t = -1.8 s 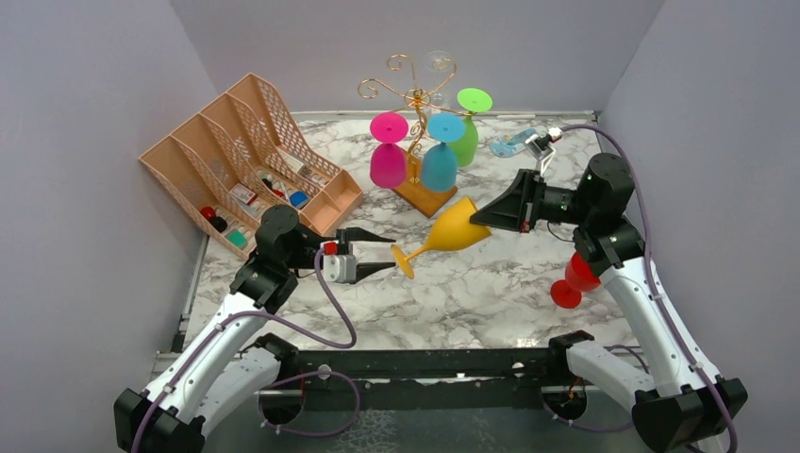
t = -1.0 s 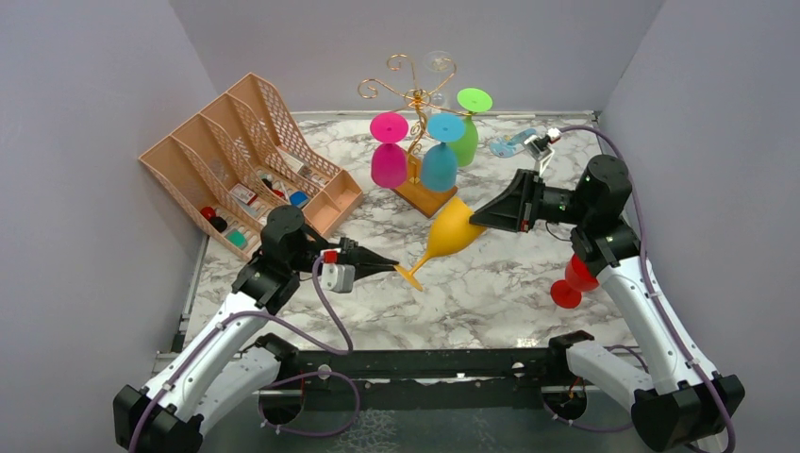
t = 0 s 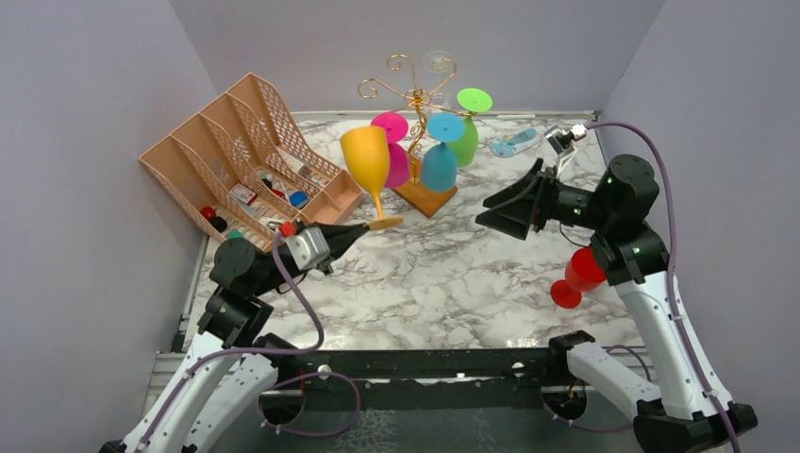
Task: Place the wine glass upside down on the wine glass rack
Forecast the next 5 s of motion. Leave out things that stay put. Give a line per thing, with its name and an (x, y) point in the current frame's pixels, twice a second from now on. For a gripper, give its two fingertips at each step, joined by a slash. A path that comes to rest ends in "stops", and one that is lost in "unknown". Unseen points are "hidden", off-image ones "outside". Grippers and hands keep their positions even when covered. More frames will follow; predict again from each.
yellow wine glass: (369, 168) (306, 109) (320, 56) (351, 64) (371, 69) (385, 76) (395, 79) (402, 74) (404, 71) (404, 65) (401, 64)
robot's left gripper: (369, 223)/(369, 223) (332, 130)/(332, 130) (331, 58)/(331, 58) (365, 60)/(365, 60) (369, 64)/(369, 64) (382, 72)/(382, 72) (392, 73)/(392, 73) (398, 67)/(398, 67) (399, 65)/(399, 65) (399, 56)/(399, 56) (397, 54)/(397, 54)
robot's right gripper: (478, 216)/(484, 202) (483, 221)/(496, 203) (487, 226)/(500, 205) (492, 228)/(506, 206) stops

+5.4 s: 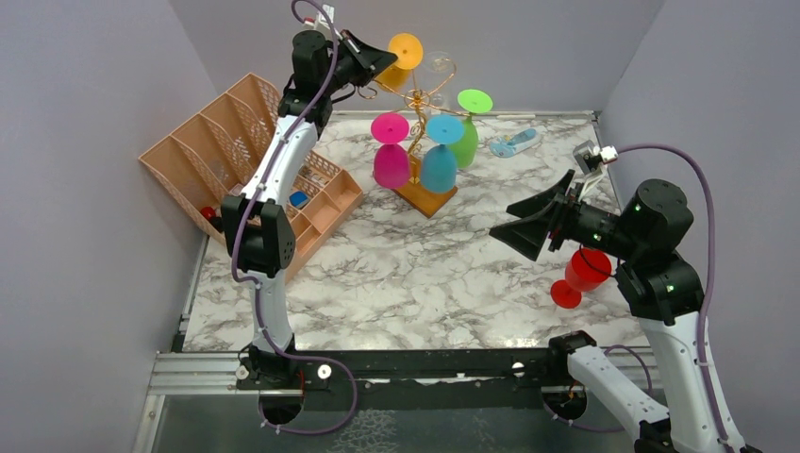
yellow wine glass: (399, 63) (394, 64) (393, 65) (393, 69) (396, 75) (398, 81) stops
robot's left gripper: (391, 54)/(391, 54) (386, 53)/(386, 53) (386, 53)/(386, 53) (384, 56)/(384, 56) (383, 61)/(384, 60) (379, 62)/(383, 55) (359, 58)/(372, 47) (303, 123)/(339, 117) (311, 200)/(345, 200) (311, 208)/(347, 212) (312, 209)/(348, 214)
robot's right gripper: (492, 227)/(507, 207) (492, 227)/(508, 206) (492, 227)/(508, 207) (492, 227)/(507, 207) (491, 227)/(507, 207) (492, 228)/(508, 208) (493, 225)/(512, 207) (506, 214)/(536, 214) (551, 235)/(563, 243) (571, 248)/(584, 259) (569, 258)/(576, 263)

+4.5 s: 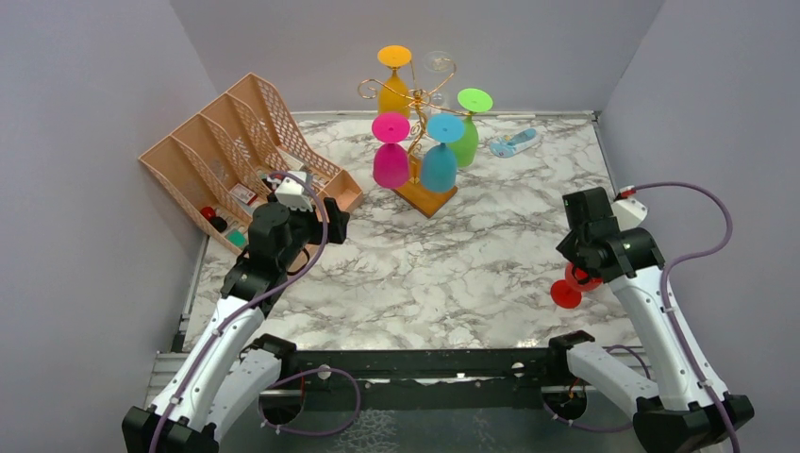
red wine glass: (581, 277) (576, 278) (560, 267) (513, 252) (473, 253) (454, 256) (450, 247) (446, 243) (446, 245) (441, 244) (427, 234)
robot's left gripper: (311, 208)/(347, 212) (312, 209)/(348, 214) (315, 210)/(351, 215) (309, 203)/(346, 213) (353, 205)/(375, 240) (383, 238)/(386, 275) (389, 246)/(388, 277) (394, 258)/(391, 280) (397, 266)/(396, 273) (396, 275)/(396, 276) (390, 278)/(390, 278)
robot's right gripper: (571, 248)/(584, 259) (569, 258)/(576, 263) (564, 249)/(565, 249) (525, 235)/(526, 235) (484, 250)/(484, 250) (479, 245)/(479, 245) (472, 233)/(472, 233) (469, 228)/(469, 227) (468, 228)/(467, 227) (467, 226)/(467, 222) (471, 226)/(470, 217)

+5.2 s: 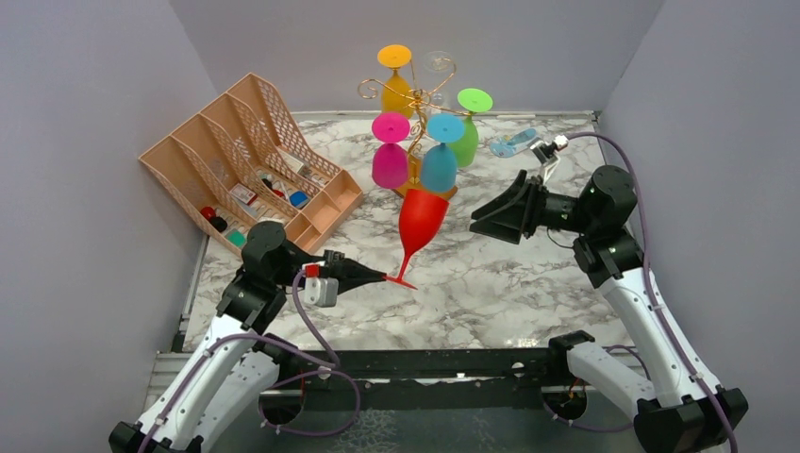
red wine glass: (420, 229) (387, 200) (337, 141) (311, 107) (330, 112) (349, 117) (360, 119) (365, 110) (373, 106) (378, 101) (377, 95)
robot's left gripper: (387, 277)/(387, 277) (375, 259)/(375, 259) (347, 188)/(347, 188) (338, 113)/(338, 113) (327, 92)/(327, 92) (344, 106)/(344, 106) (354, 107)/(354, 107) (356, 97)/(356, 97) (365, 93)/(365, 93) (371, 88)/(371, 88) (371, 83)/(371, 83)
robot's right gripper: (472, 225)/(472, 214) (476, 225)/(481, 210) (477, 228)/(486, 214) (481, 230)/(492, 213) (484, 234)/(495, 215) stops

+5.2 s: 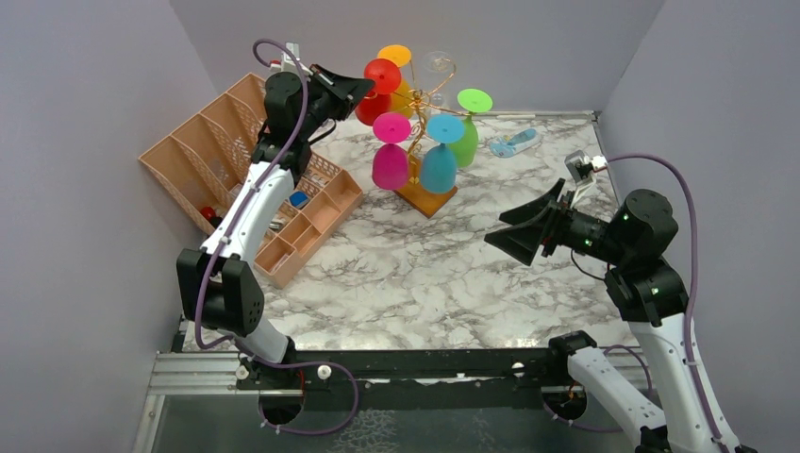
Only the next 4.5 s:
red wine glass: (376, 91) (371, 89) (365, 89) (361, 93) (361, 99) (360, 105) (369, 114) (368, 119) stops
robot's left gripper: (369, 80)/(369, 80) (366, 78)/(366, 78) (359, 77)/(359, 77) (354, 81)/(354, 81) (352, 88)/(352, 88) (354, 93)/(354, 92) (352, 101)/(354, 98) (338, 119)/(347, 107) (312, 145)/(342, 138) (341, 199)/(369, 211)
robot's right gripper: (487, 233)/(500, 214) (487, 233)/(500, 214) (487, 235)/(501, 216) (487, 235)/(501, 217) (487, 235)/(501, 216) (488, 236)/(502, 217) (488, 236)/(502, 217) (489, 237)/(504, 219) (504, 224)/(529, 217) (523, 218)/(554, 216)

